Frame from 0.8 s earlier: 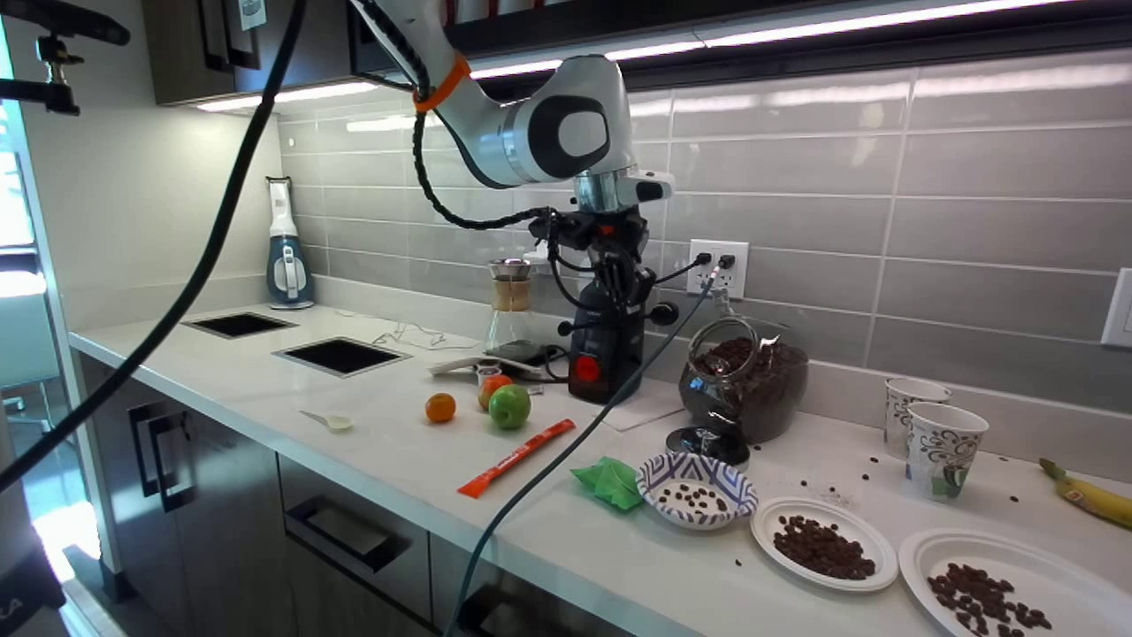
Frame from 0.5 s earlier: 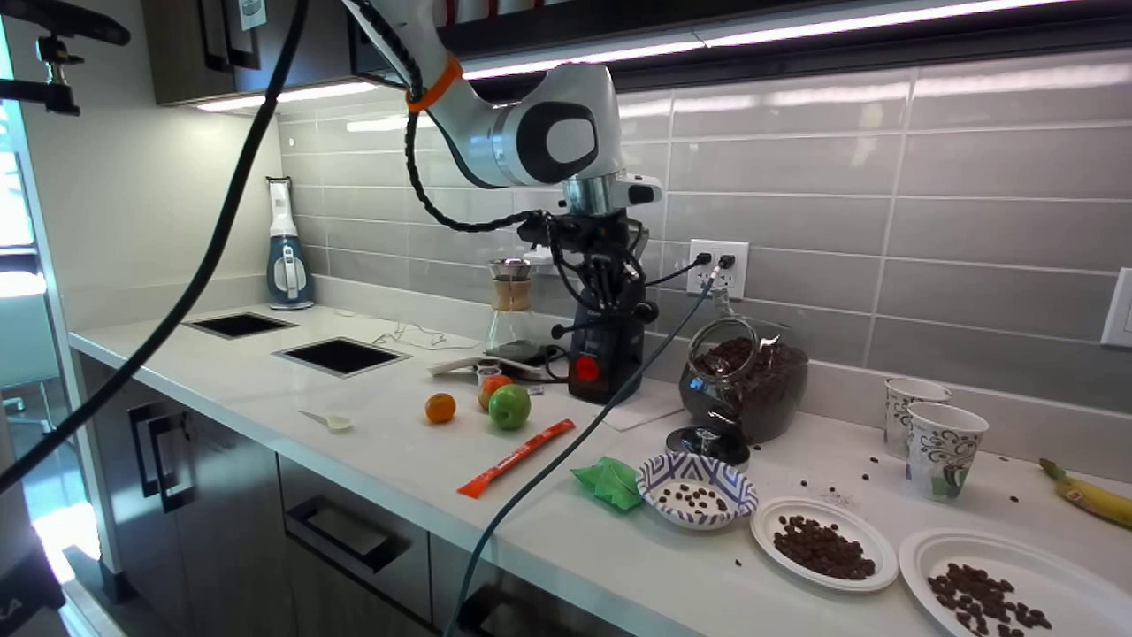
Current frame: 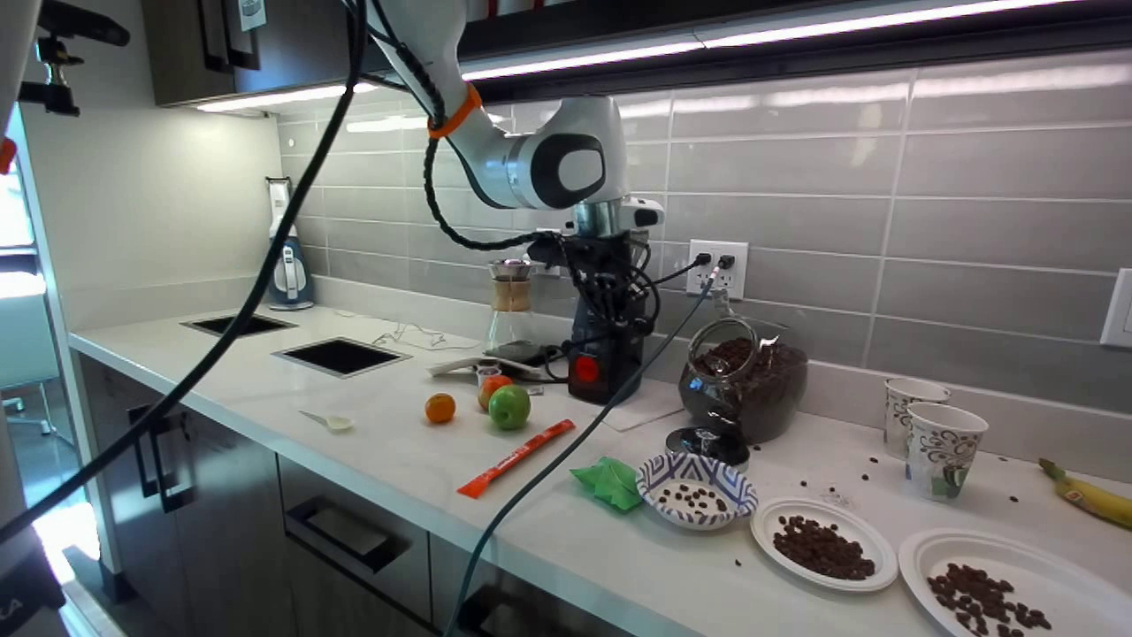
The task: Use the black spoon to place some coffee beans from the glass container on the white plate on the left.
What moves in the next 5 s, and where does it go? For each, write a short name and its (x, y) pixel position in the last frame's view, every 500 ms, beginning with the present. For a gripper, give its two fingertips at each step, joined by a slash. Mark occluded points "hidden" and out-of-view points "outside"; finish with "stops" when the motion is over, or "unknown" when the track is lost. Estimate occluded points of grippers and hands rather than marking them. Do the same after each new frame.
black spoon: (607, 336) (613, 356) (627, 375) (637, 389) (644, 402) (647, 409) (650, 416) stops
gripper: (619, 339)/(616, 339) (627, 357)/(625, 356) (637, 369)/(635, 368) (647, 378)/(645, 377) (649, 385)/(647, 385) (659, 392)/(641, 386) (667, 387)/(632, 375) (640, 373)/(608, 360) (620, 383)/(604, 375) (612, 377)/(602, 372) (621, 320)/(596, 313)

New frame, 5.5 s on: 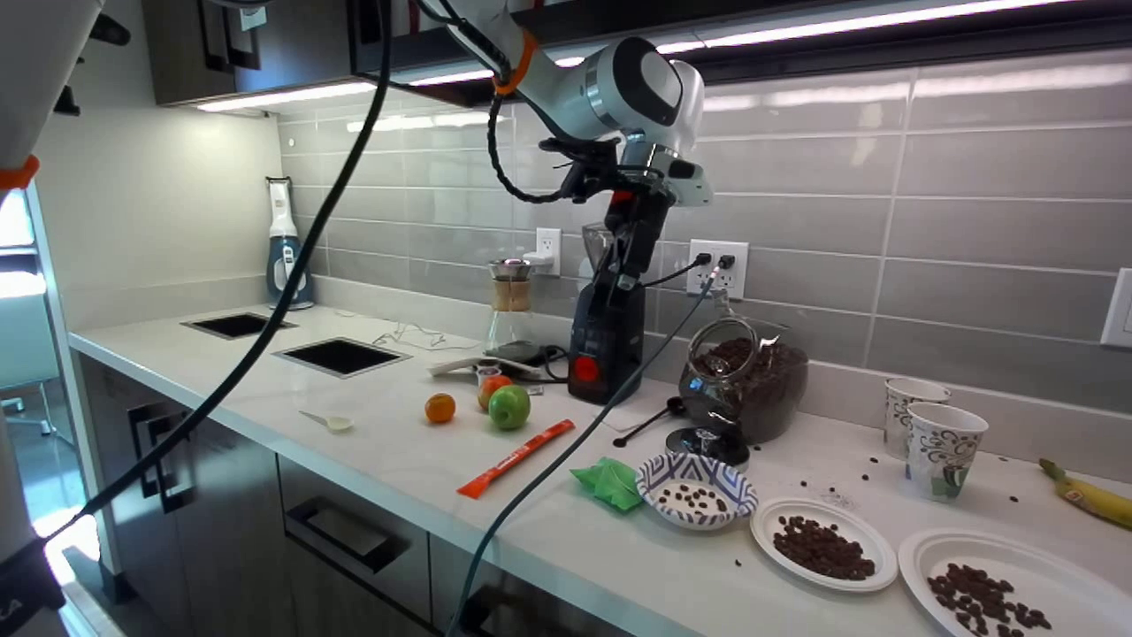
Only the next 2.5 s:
gripper: (618, 309)/(597, 318) (646, 304)/(630, 324) (713, 322)/(686, 324) (754, 337)/(704, 322) (765, 340)/(701, 322) (797, 337)/(718, 330)

